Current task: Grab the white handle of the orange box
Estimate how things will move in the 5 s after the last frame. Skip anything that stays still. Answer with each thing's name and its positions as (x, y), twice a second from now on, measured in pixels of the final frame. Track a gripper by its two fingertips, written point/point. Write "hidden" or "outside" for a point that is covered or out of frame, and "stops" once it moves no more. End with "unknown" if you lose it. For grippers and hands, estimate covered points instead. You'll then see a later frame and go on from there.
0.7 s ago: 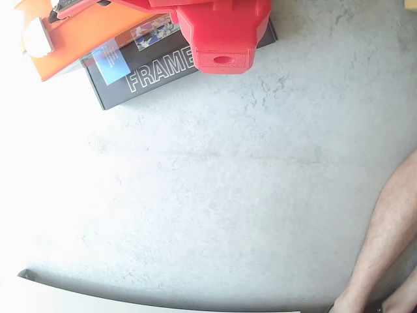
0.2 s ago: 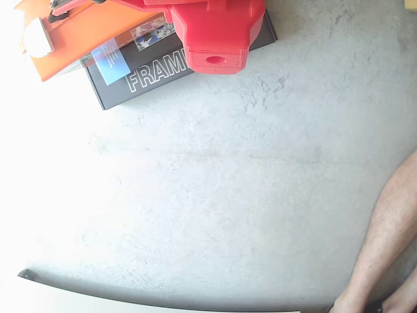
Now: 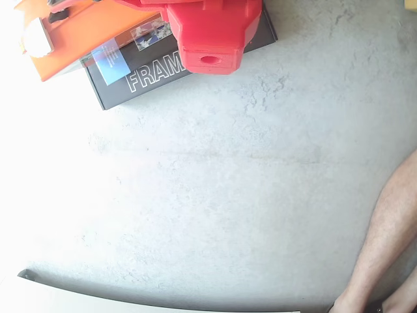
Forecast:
red robot gripper: (210, 68)/(212, 51) (134, 74)/(142, 56) (94, 64)/(104, 46) (93, 51)/(94, 35) (76, 64)/(67, 47) outside outside outside outside outside (134, 12)/(126, 3)

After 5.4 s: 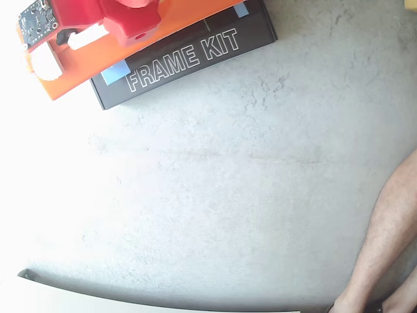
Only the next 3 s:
orange box with white handle: (124, 26) (154, 70) (176, 126) (177, 173) (156, 160) (148, 189) (136, 208)
red robot gripper: (126, 35)/(121, 17) (147, 81)/(150, 64) (167, 135)/(182, 121) (156, 200)/(175, 179) (147, 199)/(169, 179) (125, 230)/(150, 213) (109, 255)/(134, 242)

